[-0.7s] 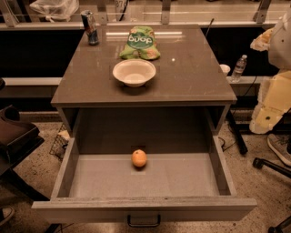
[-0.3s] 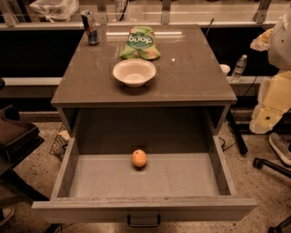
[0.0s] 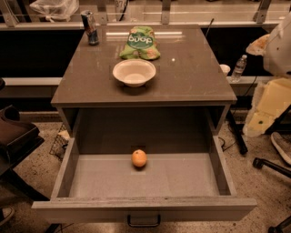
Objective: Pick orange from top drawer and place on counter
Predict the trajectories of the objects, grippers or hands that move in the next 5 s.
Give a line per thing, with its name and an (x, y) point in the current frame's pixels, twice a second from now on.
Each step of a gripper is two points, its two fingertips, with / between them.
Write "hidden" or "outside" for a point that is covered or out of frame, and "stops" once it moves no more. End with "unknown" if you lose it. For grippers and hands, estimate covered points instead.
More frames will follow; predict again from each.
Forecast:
orange: (139, 158) (139, 158) (139, 158) (139, 158) (139, 158) (139, 158) (139, 158) (139, 158) (137, 159) (136, 160) (150, 144)
robot gripper: (246, 133)/(247, 50) (222, 155)/(228, 78) (216, 174)/(224, 99) (204, 175)/(212, 105) (185, 176)/(194, 113) (163, 177)/(174, 121) (146, 180)/(158, 129) (132, 177)/(142, 139) (127, 171)/(132, 149) (125, 168)/(128, 154) (139, 152)/(142, 139)

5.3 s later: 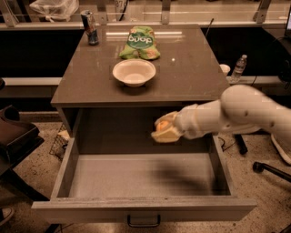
orange: (164, 129) (190, 100) (195, 83) (189, 73) (184, 67) (180, 63) (179, 61) (179, 57) (181, 55) (185, 60) (190, 64)
robot gripper: (152, 135)/(156, 123) (176, 105)/(180, 95) (181, 87)/(185, 78) (175, 77)/(181, 68) (170, 70)/(177, 61) (166, 66)/(173, 57) (165, 62)/(174, 54) (166, 57)/(176, 50) (168, 54)/(178, 47) (172, 58)/(183, 52) (177, 62)/(188, 56)

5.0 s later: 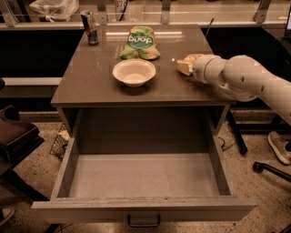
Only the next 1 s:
robot gripper: (177, 62)/(188, 56) (175, 63)/(190, 56) (168, 68)/(195, 56)

